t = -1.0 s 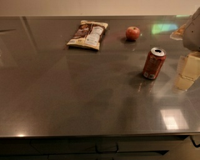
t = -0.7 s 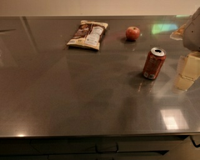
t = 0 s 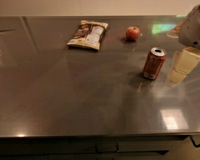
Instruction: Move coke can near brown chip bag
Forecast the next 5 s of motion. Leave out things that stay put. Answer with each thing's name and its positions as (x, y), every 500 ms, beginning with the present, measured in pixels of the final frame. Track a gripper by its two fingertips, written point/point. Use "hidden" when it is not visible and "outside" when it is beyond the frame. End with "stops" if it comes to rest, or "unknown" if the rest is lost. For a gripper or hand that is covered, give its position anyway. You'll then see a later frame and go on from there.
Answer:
red coke can: (154, 63) (154, 63) (154, 63) (154, 63) (154, 63) (154, 63) (154, 63) (153, 63) (149, 61) (138, 53) (127, 46)
robot gripper with cream fingers: (169, 84)/(168, 35) (165, 78)/(168, 34) (164, 72)/(172, 33) (161, 73)/(170, 38) (156, 75)/(166, 43) (152, 75)/(162, 47) (150, 73)/(157, 51) (148, 67)/(151, 58) (146, 62)/(148, 54) (135, 54)/(137, 47) (124, 47)/(127, 40)

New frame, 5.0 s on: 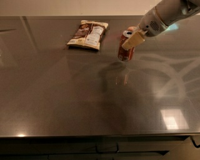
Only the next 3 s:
red coke can: (127, 46) (120, 43) (117, 41) (114, 40) (111, 40) (109, 41) (108, 42)
robot gripper with cream fingers: (124, 47)/(127, 40) (117, 44)/(120, 37) (114, 42)/(116, 35) (111, 41)/(113, 34) (107, 41)/(110, 34) (105, 43)/(109, 33) (103, 46)/(107, 32)

